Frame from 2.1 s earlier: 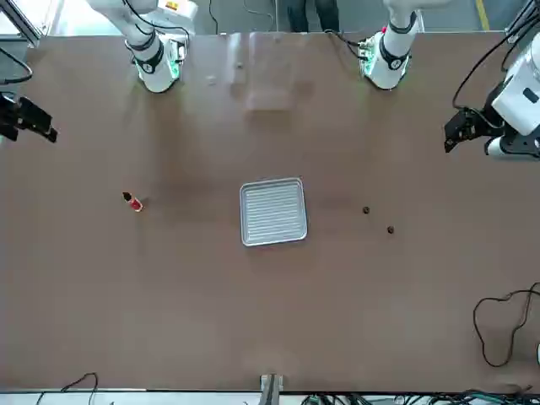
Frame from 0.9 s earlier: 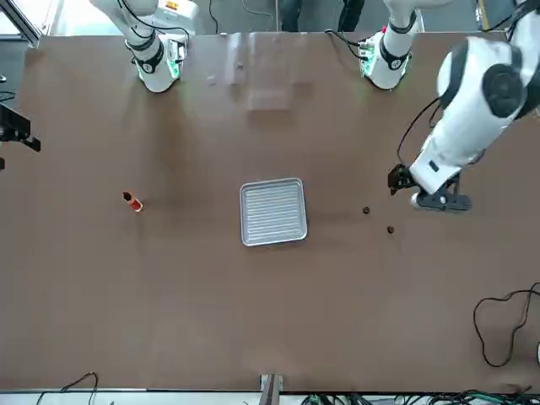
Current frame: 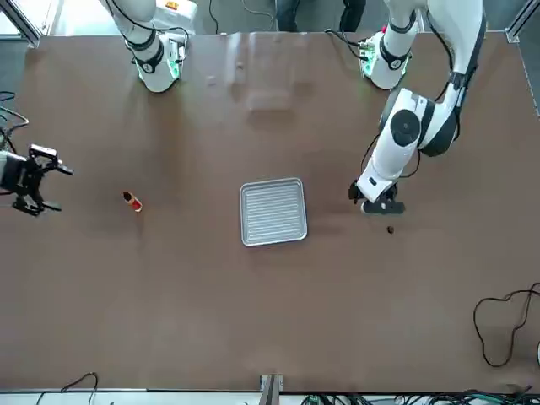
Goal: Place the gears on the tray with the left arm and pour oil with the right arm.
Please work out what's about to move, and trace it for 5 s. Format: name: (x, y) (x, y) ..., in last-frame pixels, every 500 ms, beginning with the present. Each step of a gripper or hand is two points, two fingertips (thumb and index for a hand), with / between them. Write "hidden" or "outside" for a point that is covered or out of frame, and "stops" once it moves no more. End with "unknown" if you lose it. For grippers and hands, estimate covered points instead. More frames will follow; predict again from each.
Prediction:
small red oil bottle: (132, 202) (132, 202) (132, 202) (132, 202) (132, 202) (132, 202) (132, 203) (133, 206) (114, 212) (107, 208) (117, 207)
left gripper: (73, 173)/(61, 208) (97, 180)/(92, 214) (116, 175)/(113, 208) (127, 182)/(124, 212) (135, 190)/(132, 216) (133, 197)/(133, 211) (133, 198)/(133, 210) (134, 202)/(134, 212) (115, 207)/(115, 218) (110, 202)/(109, 214) (120, 201)/(119, 213)
right gripper: (354, 203)/(375, 203) (352, 204)/(372, 204) (350, 208)/(370, 208) (354, 210)/(372, 211) (357, 211)/(372, 212) (360, 212)/(370, 212) (361, 215)/(370, 215) (333, 211)/(342, 212) (286, 203)/(294, 205) (270, 203)/(278, 205) (271, 208)/(280, 208)

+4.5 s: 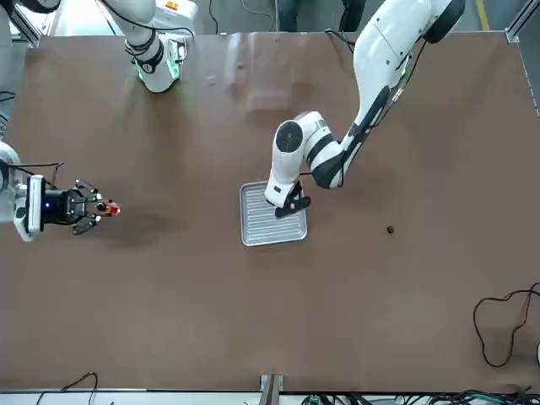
small red oil bottle: (107, 208) (117, 207) (127, 206) (131, 207) (136, 207) (138, 208) (139, 208) (140, 207) (143, 206) (148, 206) (151, 205)
left gripper: (110, 202)/(109, 214) (120, 201)/(119, 213) (131, 199)/(130, 213) (135, 200)/(134, 213) (139, 201)/(138, 214) (141, 202)/(140, 214) (141, 201)/(140, 214) (142, 200)/(142, 214) (146, 200)/(145, 213) (151, 198)/(150, 213) (154, 197)/(153, 212)
right gripper: (270, 203)/(278, 205) (271, 208)/(280, 208) (272, 212)/(282, 212) (307, 224)/(320, 225) (343, 237)/(359, 238) (369, 242)/(386, 243) (376, 236)/(392, 238) (377, 234)/(393, 236) (379, 232)/(393, 233) (383, 231)/(393, 232) (385, 231)/(393, 232)

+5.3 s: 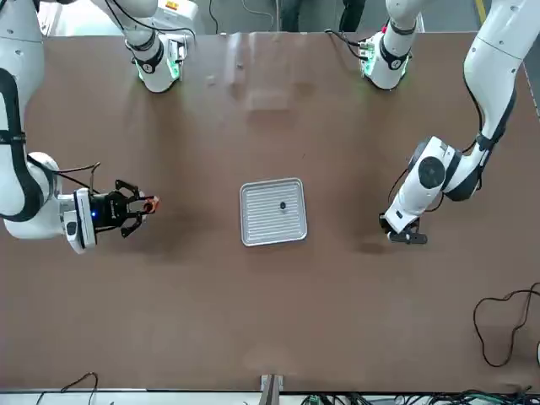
small red oil bottle: (151, 205) (151, 205) (151, 206) (156, 206) (164, 206) (171, 208) (177, 208) (194, 199) (222, 181) (245, 168) (253, 176)
left gripper: (154, 197)/(154, 212) (154, 198)/(154, 212) (154, 198)/(154, 213) (158, 198)/(157, 213) (165, 199)/(164, 213) (173, 201)/(171, 214) (179, 201)/(176, 215) (196, 192)/(193, 206) (224, 177)/(220, 189) (246, 165)/(243, 174) (256, 171)/(253, 178)
right gripper: (385, 231)/(393, 233) (378, 232)/(386, 234) (365, 230)/(374, 232) (317, 217)/(326, 219) (281, 204)/(289, 207) (269, 206)/(278, 208) (266, 213)/(280, 215) (290, 236)/(307, 238) (330, 252)/(352, 254) (385, 242)/(414, 243) (429, 204)/(464, 205)

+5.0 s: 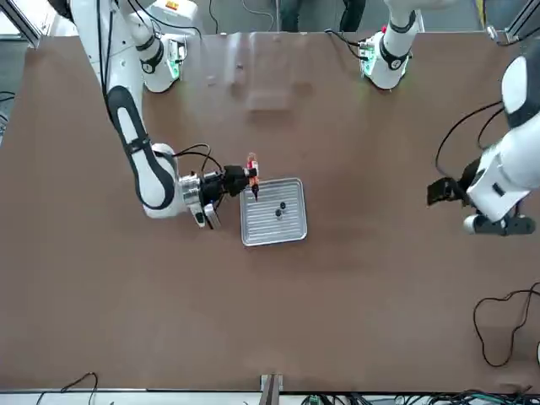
small red oil bottle: (253, 176) (264, 176) (270, 176) (271, 176) (271, 174) (271, 171) (239, 178) (207, 184) (174, 188) (137, 187) (126, 191)
left gripper: (256, 171)/(253, 178) (267, 173)/(265, 178) (273, 174)/(271, 178) (274, 175)/(272, 179) (275, 174)/(273, 177) (275, 171)/(273, 174) (243, 177)/(240, 181) (210, 184)/(207, 189) (176, 186)/(173, 193) (140, 183)/(136, 193) (129, 185)/(127, 197)
right gripper: (429, 204)/(464, 205) (441, 178)/(478, 179) (447, 168)/(485, 168) stops

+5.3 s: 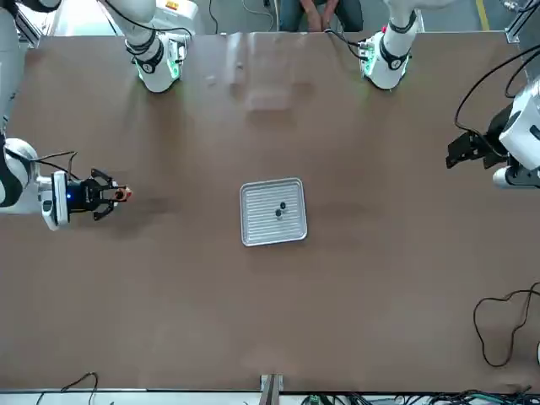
small red oil bottle: (122, 194) (125, 199) (128, 204) (128, 207) stops
left gripper: (127, 187)/(126, 200) (127, 194)/(127, 205) (129, 199)/(129, 209) (128, 202)/(128, 212) (129, 202)/(127, 216) (128, 200)/(124, 222) (119, 199)/(114, 227) (96, 197)/(90, 230) (60, 194)/(54, 232) (31, 185)/(22, 227) (24, 170)/(3, 210)
right gripper: (447, 167)/(485, 168) (447, 167)/(485, 168) (447, 167)/(485, 168) (446, 167)/(484, 168) (445, 167)/(483, 168) (445, 167)/(483, 168) (445, 167)/(483, 168) (446, 166)/(484, 167) (447, 165)/(485, 166) (449, 161)/(488, 162) (451, 156)/(490, 157)
hand on the right: (323, 27)/(325, 32) (328, 21)/(327, 28) (334, 18)/(341, 25) (334, 20)/(341, 27) (334, 20)/(340, 27) (334, 22)/(340, 29) stops

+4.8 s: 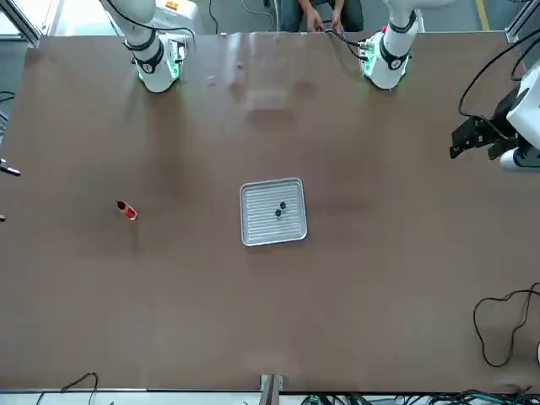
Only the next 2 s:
left gripper: (20, 175)/(5, 219) (29, 162)/(0, 196) (53, 143)/(14, 160) (55, 136)/(17, 138) (47, 133)/(7, 130)

